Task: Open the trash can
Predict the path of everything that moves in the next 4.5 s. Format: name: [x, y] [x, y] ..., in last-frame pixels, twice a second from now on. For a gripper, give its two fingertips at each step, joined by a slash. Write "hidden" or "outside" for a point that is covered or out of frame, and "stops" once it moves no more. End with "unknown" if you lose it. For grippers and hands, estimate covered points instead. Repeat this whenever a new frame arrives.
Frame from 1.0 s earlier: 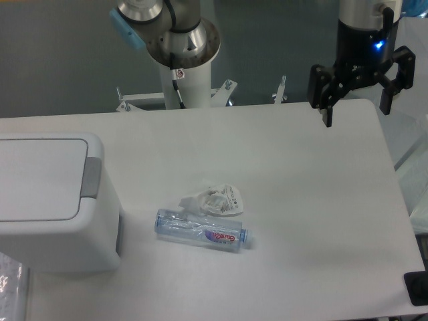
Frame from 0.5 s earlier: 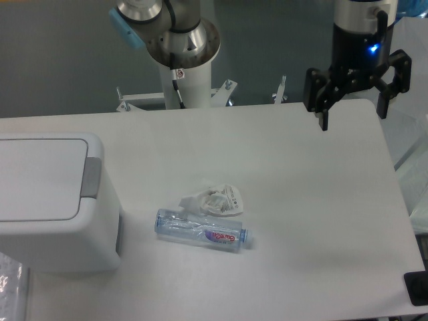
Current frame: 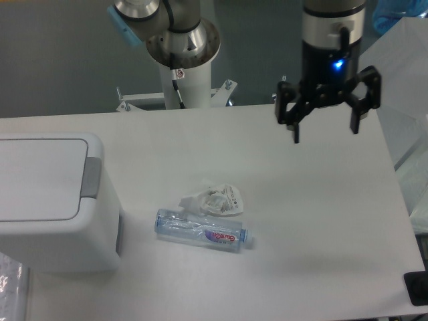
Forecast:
gripper: [354, 130]/[300, 139] [291, 155]/[241, 164] [230, 182]/[182, 193] [190, 183]/[140, 191] [157, 184]/[105, 189] [144, 179]/[91, 183] [145, 180]/[94, 185] [146, 182]/[95, 186] [146, 182]/[95, 187] [196, 176]/[141, 184]

